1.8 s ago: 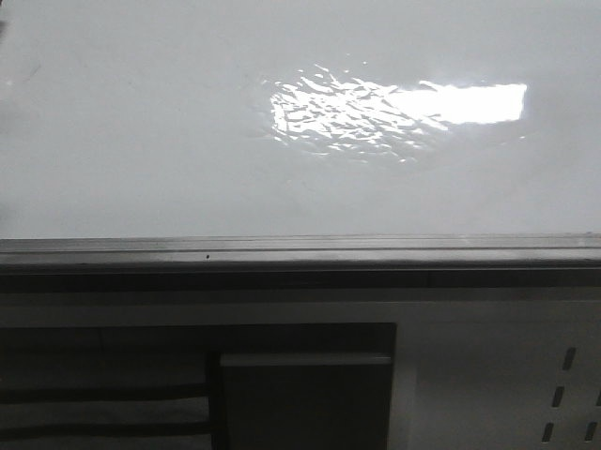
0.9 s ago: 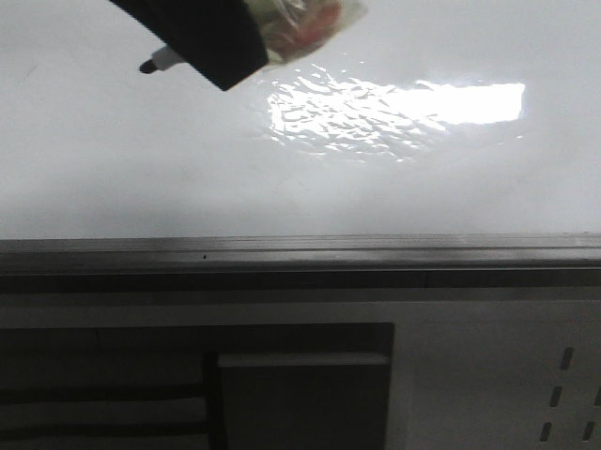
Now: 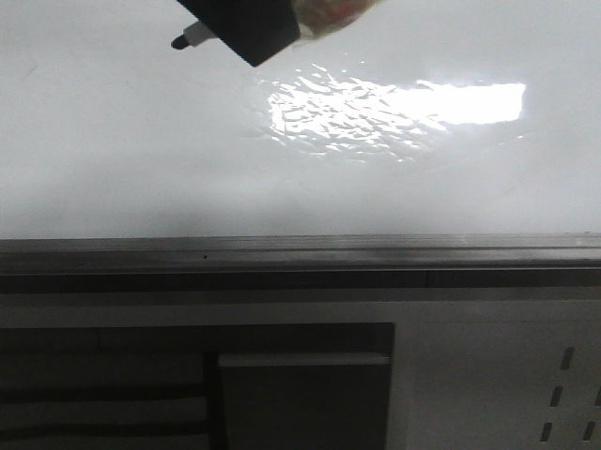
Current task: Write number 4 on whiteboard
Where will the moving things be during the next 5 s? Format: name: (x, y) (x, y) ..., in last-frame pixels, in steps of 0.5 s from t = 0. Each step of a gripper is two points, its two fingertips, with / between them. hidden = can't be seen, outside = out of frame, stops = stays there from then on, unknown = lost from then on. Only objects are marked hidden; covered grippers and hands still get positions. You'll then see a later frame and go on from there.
black-tipped marker wrapped in tape: (296, 8) (347, 3) (468, 3) (531, 7) (411, 18) (376, 73) (411, 71) (379, 95) (380, 32) (399, 37) (357, 28)
robot's left gripper: outside outside outside outside outside outside outside outside outside (364, 7)/(383, 32) (379, 33)/(387, 44)
robot's right gripper: outside outside outside outside outside (391, 62)/(403, 62) (470, 67)/(481, 68) (411, 84)/(423, 85) outside outside outside

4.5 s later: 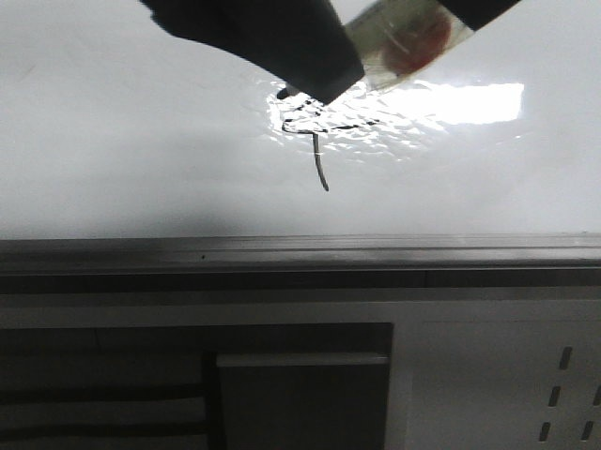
black-tipped marker wrapped in tape: (399, 37) (357, 28) (315, 19) (175, 23) (2, 44) (2, 56) stops
robot's left gripper: (364, 7)/(383, 32) (379, 33)/(387, 44) (377, 41)/(381, 49) (118, 3)/(125, 7) outside outside outside outside outside outside outside
robot's right gripper: outside outside (478, 9)/outside outside outside outside outside outside outside stops

